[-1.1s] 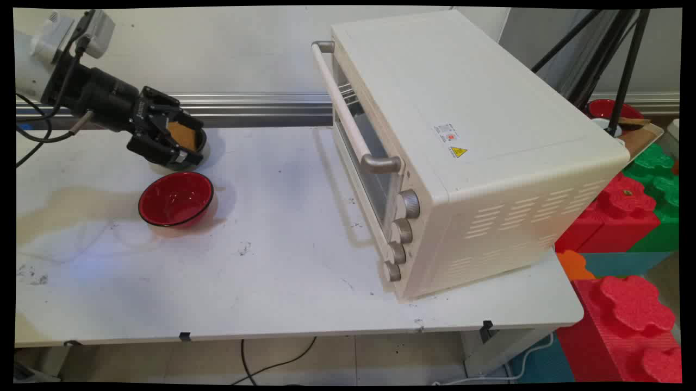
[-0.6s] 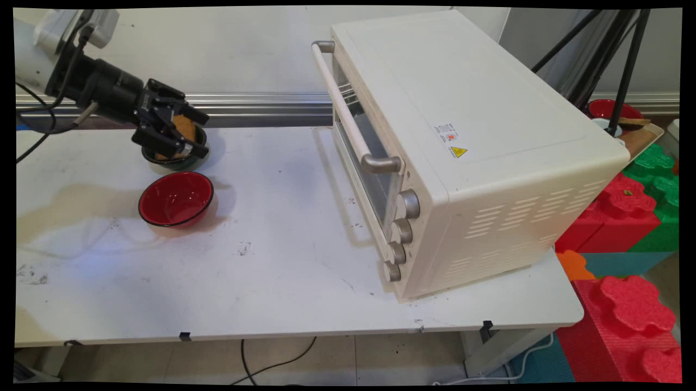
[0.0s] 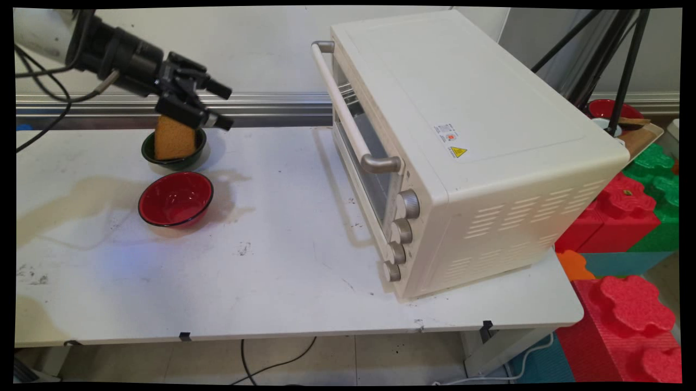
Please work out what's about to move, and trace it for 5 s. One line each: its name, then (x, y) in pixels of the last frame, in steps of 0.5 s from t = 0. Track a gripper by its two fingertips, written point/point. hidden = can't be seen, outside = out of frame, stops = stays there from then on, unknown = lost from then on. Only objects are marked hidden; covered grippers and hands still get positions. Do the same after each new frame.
toaster oven glass door with handle: (359, 140) (359, 140) (359, 140) (359, 140) (359, 140) (359, 140) (359, 140) (359, 140) (351, 143) (336, 149) (320, 157)
black robot gripper: (231, 125)/(229, 95) (262, 109)/(258, 79) (294, 92)/(287, 63) (325, 77)/(316, 50) (344, 78)/(339, 63) (350, 84)/(350, 77) (354, 93)/(355, 87) (354, 101)/(355, 95) (342, 110)/(343, 103) (316, 126)/(317, 119) (288, 146)/(289, 139)

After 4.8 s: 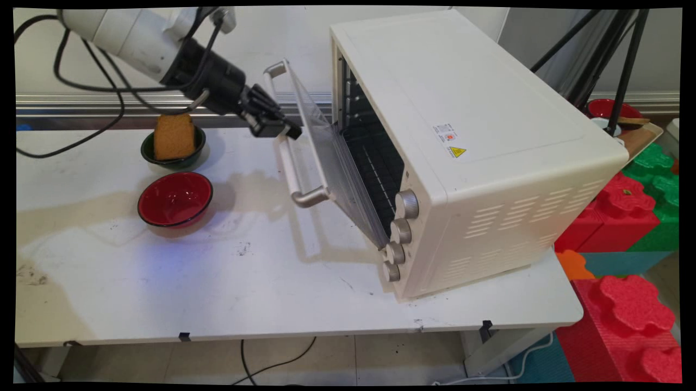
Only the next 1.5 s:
toaster oven glass door with handle: (326, 153) (312, 163) (305, 172) (301, 179)
black robot gripper: (298, 137)/(299, 130) (275, 160)/(276, 153) (260, 183)/(262, 176) (252, 199)/(253, 191)

